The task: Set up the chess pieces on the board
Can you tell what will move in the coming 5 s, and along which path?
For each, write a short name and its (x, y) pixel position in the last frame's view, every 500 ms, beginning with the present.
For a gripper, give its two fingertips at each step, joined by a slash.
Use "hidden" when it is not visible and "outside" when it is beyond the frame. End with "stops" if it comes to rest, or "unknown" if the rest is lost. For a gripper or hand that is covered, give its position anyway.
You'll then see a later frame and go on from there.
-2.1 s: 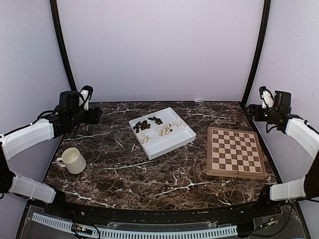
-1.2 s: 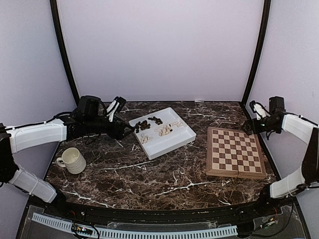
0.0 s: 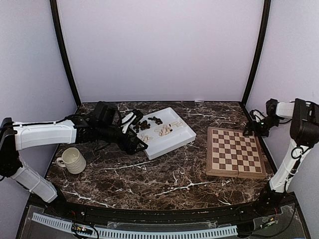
wooden chessboard: (235, 152) (235, 152) (235, 152) (234, 152) (232, 152) (227, 154) (225, 159) (226, 164) stops
robot's left gripper: (137, 135)/(147, 147) (137, 136)/(147, 147) (155, 142)/(165, 156) (190, 159)/(204, 171) (199, 159)/(213, 167) (202, 168)/(214, 177) (210, 181)/(219, 192) (215, 176)/(222, 192) (195, 142)/(210, 153) (194, 151)/(208, 160) (195, 153)/(209, 162)
robot's right gripper: (243, 134)/(254, 135) (229, 130)/(240, 129) (247, 128)/(259, 129) (245, 133)/(257, 134) (244, 136)/(256, 138) (230, 133)/(242, 133) (221, 136)/(231, 132) (226, 133)/(235, 129) (248, 151)/(261, 145) (264, 165)/(268, 162) (261, 176)/(264, 173)

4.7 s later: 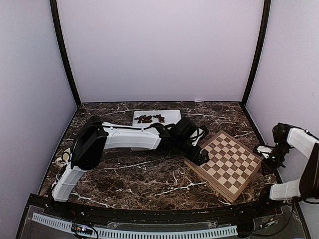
wooden chessboard: (226, 164) (226, 164) (226, 164) (225, 163) (226, 160) (221, 161) (214, 163) stops
white tray of chess pieces: (158, 129) (158, 129) (158, 129) (158, 129) (158, 129) (156, 129) (155, 128) (155, 128) (155, 128) (153, 130) (148, 136)
white chess piece: hidden hidden (162, 128) (162, 128) (162, 128) (161, 128) (160, 128) (160, 128) (160, 128) (159, 129) (154, 135)
white chess piece: hidden hidden hidden hidden (159, 130) (158, 129) (157, 129) (157, 128) (157, 128) (156, 130) (151, 136)
robot's left gripper: (194, 152)/(208, 161) (196, 154)/(210, 164) (191, 153)/(205, 164) (188, 159)/(201, 168) (190, 168)/(203, 180) (189, 174)/(200, 188) (185, 187)/(195, 203) (177, 152)/(190, 169) (149, 128)/(151, 129) (147, 139)/(147, 139) (123, 156)/(124, 156)
robot's right gripper: (264, 174)/(267, 171) (259, 175)/(263, 173) (259, 175)/(263, 173) (258, 174)/(262, 172) (256, 170)/(260, 168) (253, 165)/(257, 162) (241, 158)/(246, 155) (242, 135)/(251, 130) (226, 136)/(231, 133) (223, 138)/(227, 134) (223, 138)/(228, 135)

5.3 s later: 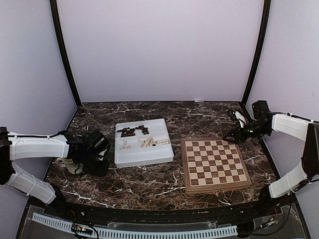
white chess piece: (148, 141) (148, 141) (148, 141) (148, 141) hidden hidden hidden (149, 131) stops
robot's left gripper: (105, 173)/(105, 173) (120, 139)/(129, 140) (142, 136)/(151, 139) (143, 140)/(150, 143) (144, 143)/(149, 145) (144, 142)/(147, 144) (140, 143)/(143, 145) (146, 136)/(148, 138) (149, 134)/(151, 137) stops
robot's right gripper: (223, 139)/(228, 135) (223, 139)/(227, 135) (223, 140)/(227, 136) (222, 142)/(226, 138) (221, 142)/(225, 139) (222, 142)/(225, 139) (220, 140)/(224, 137) (182, 125)/(185, 122) (156, 126)/(159, 126) (153, 127)/(155, 128) (153, 128)/(154, 128)

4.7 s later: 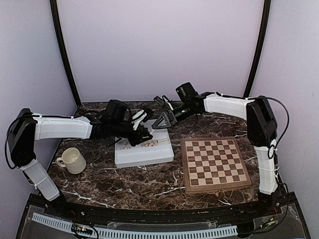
white chess piece: (151, 132) (151, 132) (151, 132) (152, 129) (153, 127) (153, 127) (167, 126) (182, 126) (197, 125) (213, 145) (223, 162)
robot's left gripper: (150, 135)/(152, 137) (149, 135)/(151, 137) (149, 135)/(151, 137) (149, 130)/(151, 133) (145, 133)/(151, 139) (148, 133)/(151, 137) (149, 134)/(150, 135) (148, 133)/(149, 134) (144, 130)/(145, 131) (145, 126)/(147, 127) (143, 134)/(144, 135)
robot's right gripper: (153, 128)/(155, 128) (153, 128)/(154, 128) (153, 129)/(153, 129) (154, 124)/(155, 124) (157, 121)/(158, 121) (157, 120)/(157, 120) (157, 120)/(158, 120) (170, 109)/(171, 109) (196, 121)/(197, 119) (218, 146)/(219, 143) (223, 162)/(223, 159)

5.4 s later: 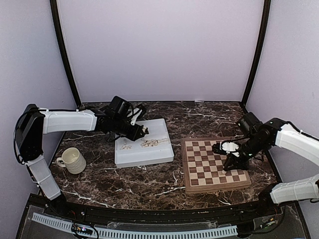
white chess piece: (225, 170) (224, 175) (224, 177) stops
robot's right gripper: (225, 169)/(225, 166) (224, 175)/(224, 172) (223, 176)/(223, 174) (223, 178)/(223, 174) (223, 179)/(223, 172) (223, 176)/(224, 172) (224, 178)/(224, 172) (223, 178)/(223, 172) stops

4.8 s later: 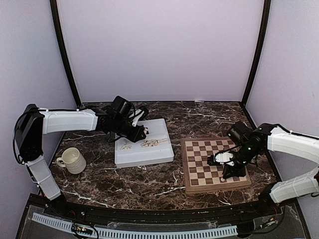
white chess piece: (146, 130) (146, 130) (146, 130) (154, 140) (166, 156) hidden hidden hidden (192, 141) (189, 135) (188, 134)
robot's left gripper: (144, 136)/(145, 137) (144, 137)/(145, 137) (144, 137)/(145, 137) (149, 139)/(150, 139) (164, 162)/(165, 162) (169, 164)/(169, 164) (169, 166)/(169, 166) (169, 165)/(169, 165) (165, 134)/(171, 136) (176, 131)/(182, 129) (182, 130)/(187, 128)
robot's right gripper: (224, 177)/(224, 174) (224, 178)/(224, 175) (224, 178)/(224, 173) (222, 169)/(222, 160) (192, 151)/(189, 141) (181, 164)/(176, 153) (176, 164)/(172, 156) (177, 160)/(176, 157) (195, 146)/(195, 143) (192, 139)/(192, 137) (189, 138)/(190, 136)

